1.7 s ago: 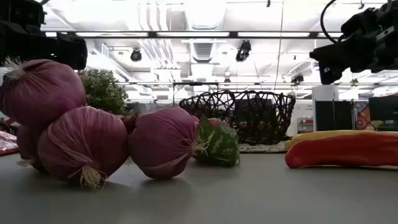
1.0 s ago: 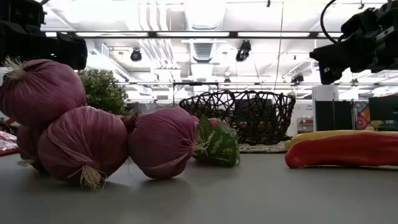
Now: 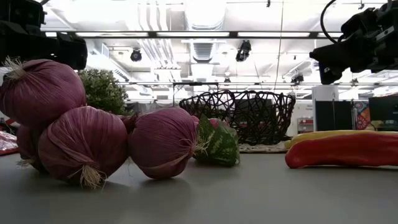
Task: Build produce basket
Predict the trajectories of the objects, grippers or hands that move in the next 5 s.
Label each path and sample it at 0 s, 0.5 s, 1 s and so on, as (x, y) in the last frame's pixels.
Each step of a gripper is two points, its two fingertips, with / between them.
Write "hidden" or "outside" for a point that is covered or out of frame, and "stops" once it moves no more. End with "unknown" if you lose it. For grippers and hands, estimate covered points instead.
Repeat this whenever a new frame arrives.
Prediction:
robot's left gripper: (83, 59)/(60, 57) (88, 61)/(67, 60) (93, 9)/outside outside outside outside outside stops
robot's right gripper: (311, 68)/(310, 69) (311, 68)/(310, 69) (302, 63)/(302, 65) (299, 62)/(299, 63) (298, 51)/(297, 52) (300, 5)/(299, 7) outside (274, 7)/(274, 9) (296, 23)/(295, 25) (339, 54)/(339, 55) (354, 88)/(342, 94)

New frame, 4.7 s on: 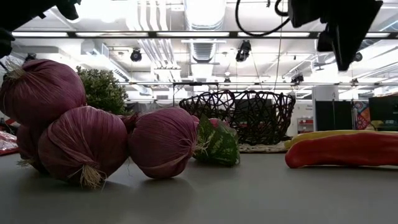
long yellow pepper: (354, 141) (354, 141) (354, 141) (355, 141) (345, 107) (298, 22) hidden (236, 1) (231, 26) (228, 67) (225, 95)
robot's right gripper: (348, 65)/(346, 69) (359, 105)/(338, 104) (367, 142)/(347, 136) (369, 154)/(358, 150) (351, 122)/(344, 122) outside outside outside (226, 18)/(231, 20) (228, 61)/(234, 62) (218, 80)/(225, 80)

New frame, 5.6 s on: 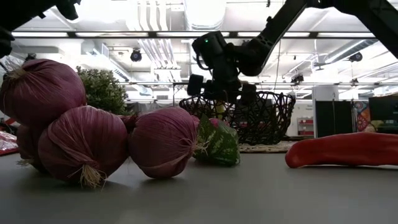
long yellow pepper: (221, 116) (219, 118) (218, 129) hidden hidden hidden hidden hidden hidden hidden hidden
robot's left gripper: outside outside outside outside (137, 7)/outside (138, 77)/(138, 70) (138, 104)/(131, 106) (141, 117)/(136, 120) (142, 122)/(137, 125) (137, 129)/(134, 132) (137, 127)/(134, 130)
robot's right gripper: (217, 97)/(224, 98) (215, 96)/(225, 97) (211, 93)/(225, 93) (204, 41)/(212, 37) outside outside/(277, 4) outside/(278, 8) outside/(278, 10) (294, 6)/(280, 17) (295, 10)/(281, 21) (295, 11)/(281, 22)

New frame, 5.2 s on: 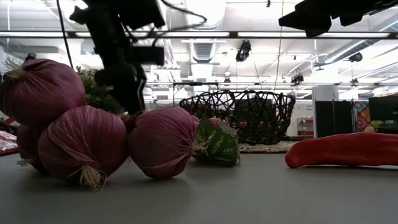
yellow potato: hidden hidden (205, 14) (222, 12) (225, 10) (225, 12) (227, 22) (234, 54) (237, 88) (236, 114) (243, 119)
robot's left gripper: (143, 113)/(141, 116) (180, 24)/(182, 19) (195, 5)/outside (212, 4)/outside (212, 1)/outside (212, 3)/outside (204, 1)/outside (176, 4)/(180, 3) outside stops
robot's right gripper: (295, 10)/(281, 22) outside/(263, 1) outside outside outside outside outside (224, 37)/(232, 39) (233, 84)/(241, 86) (232, 101)/(240, 102) (231, 102)/(242, 104)

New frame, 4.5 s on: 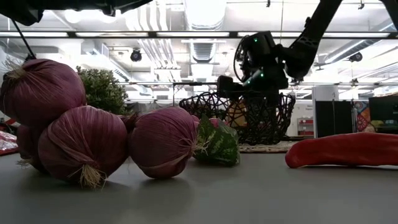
yellow potato: (236, 114) (243, 119) (249, 125) stops
bunch of red onions: (92, 128) (92, 128) (92, 128) (92, 128) (92, 128) (92, 128) (92, 128) (92, 128) (92, 128) (86, 127) (80, 108)
robot's left gripper: outside outside outside outside outside (152, 23)/(152, 7) (170, 55)/(174, 35) (131, 100)/(129, 95) (137, 127)/(136, 129) (134, 123)/(134, 123) (132, 76)/(132, 75)
robot's right gripper: (232, 101)/(240, 102) (231, 102)/(242, 104) (230, 100)/(244, 102) (224, 65)/(236, 66) (231, 30)/(235, 37) (252, 13)/(248, 23) (259, 27)/(250, 29) (271, 50)/(261, 50) (271, 52)/(262, 52) (268, 55)/(260, 57) (261, 40)/(256, 47)

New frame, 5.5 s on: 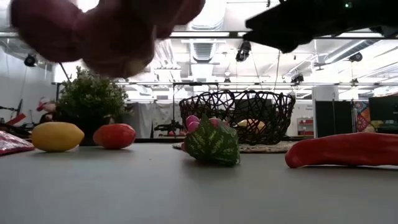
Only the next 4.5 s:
bunch of red onions: (107, 24) (174, 61) (220, 90) (221, 90) (221, 79) (226, 48) (230, 26) (231, 47) (232, 67) (234, 92)
robot's left gripper: (160, 3)/(159, 2) (195, 4)/(196, 2) (208, 15)/(209, 15) (208, 14)/(209, 13) (205, 15)/(209, 12) outside (164, 8)/(163, 9) (158, 3)/(158, 4) stops
robot's right gripper: (245, 26)/(243, 38) outside/(220, 2) outside outside outside outside outside (232, 6)/(232, 6) (238, 32)/(238, 32) (236, 49)/(236, 49)

